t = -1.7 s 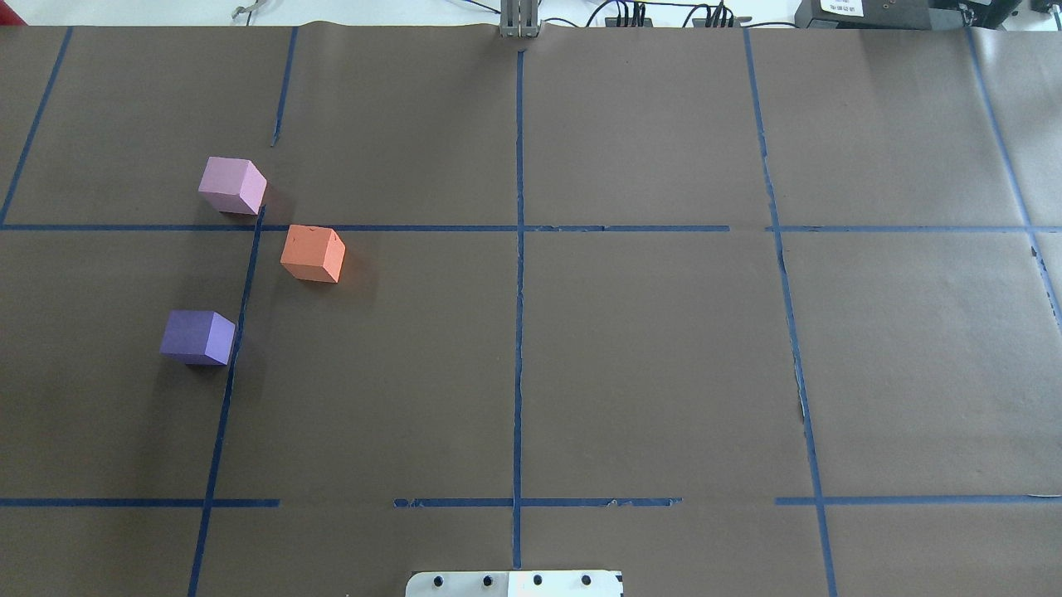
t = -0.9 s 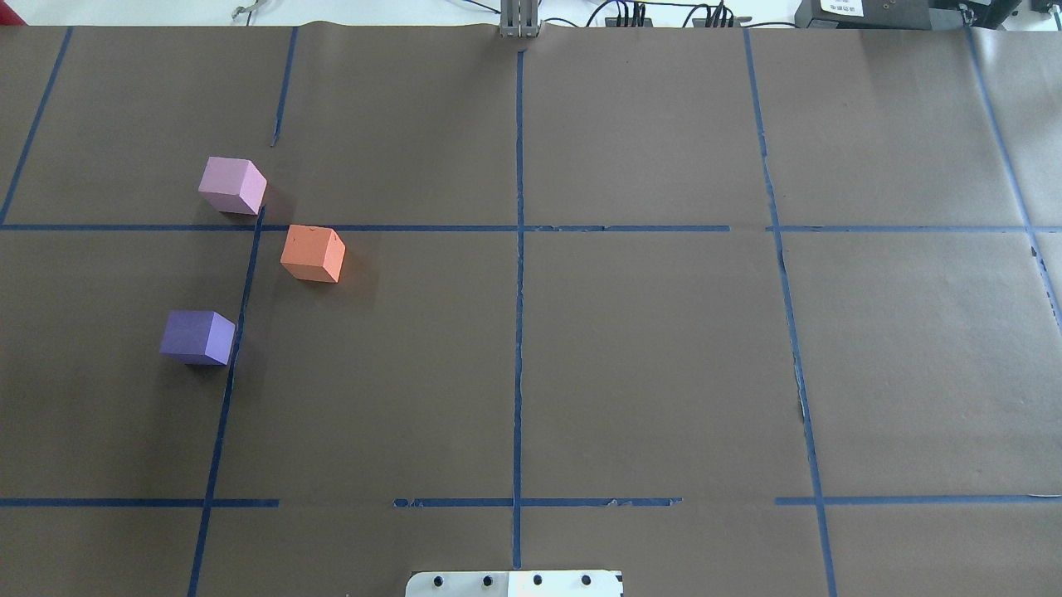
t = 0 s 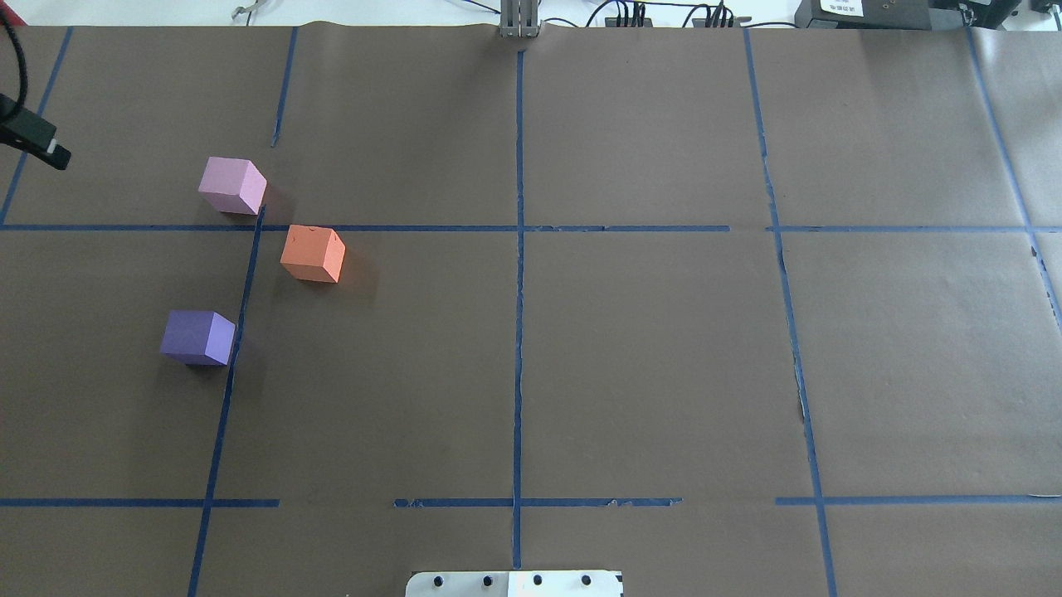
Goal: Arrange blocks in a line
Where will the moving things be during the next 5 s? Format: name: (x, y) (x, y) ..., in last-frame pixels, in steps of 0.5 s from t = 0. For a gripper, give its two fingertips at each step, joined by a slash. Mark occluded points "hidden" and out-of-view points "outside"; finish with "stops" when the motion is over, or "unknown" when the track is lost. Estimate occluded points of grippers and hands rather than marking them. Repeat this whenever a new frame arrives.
robot's left gripper: outside/(58, 164) (125, 199)/(194, 205) (206, 234)/(272, 235) (249, 250)/(312, 249) (265, 260)/(326, 263) (262, 255)/(322, 259) (268, 254)/(326, 256) (280, 249)/(338, 250) (284, 254)/(341, 256) (288, 262)/(341, 264) (295, 245)/(330, 245)

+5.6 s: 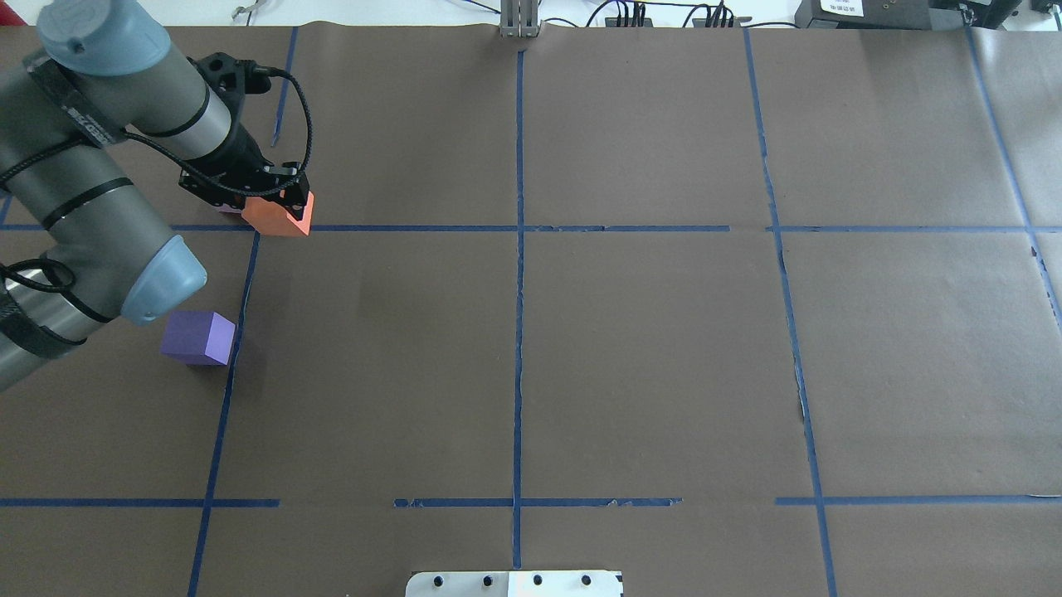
orange block: (277, 207) (236, 212) (194, 216) (179, 225) (197, 239) (203, 246) (207, 249) (211, 251) stops
robot's left gripper: (241, 209)/(281, 211) (186, 214)/(225, 221) (151, 221)/(189, 226) (162, 232)/(199, 236) (180, 246)/(215, 249) (185, 253)/(220, 256) (188, 255)/(223, 258) (194, 259)/(229, 262) (180, 255)/(237, 260) (183, 252)/(240, 258) (157, 225)/(219, 229)

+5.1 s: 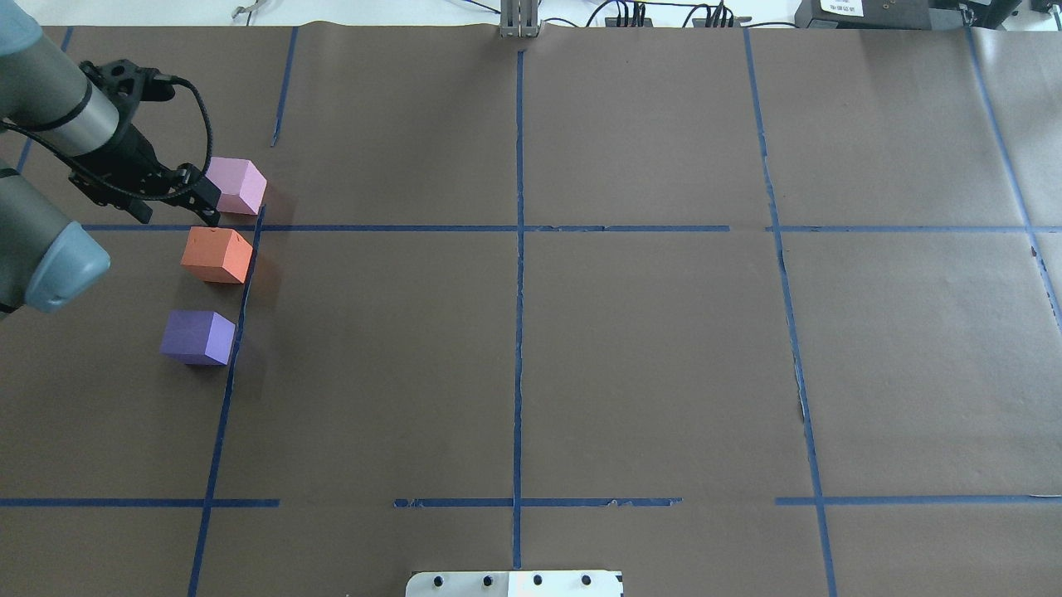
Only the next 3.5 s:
robot's left gripper: (137, 208)/(201, 214) outside outside outside outside outside outside outside

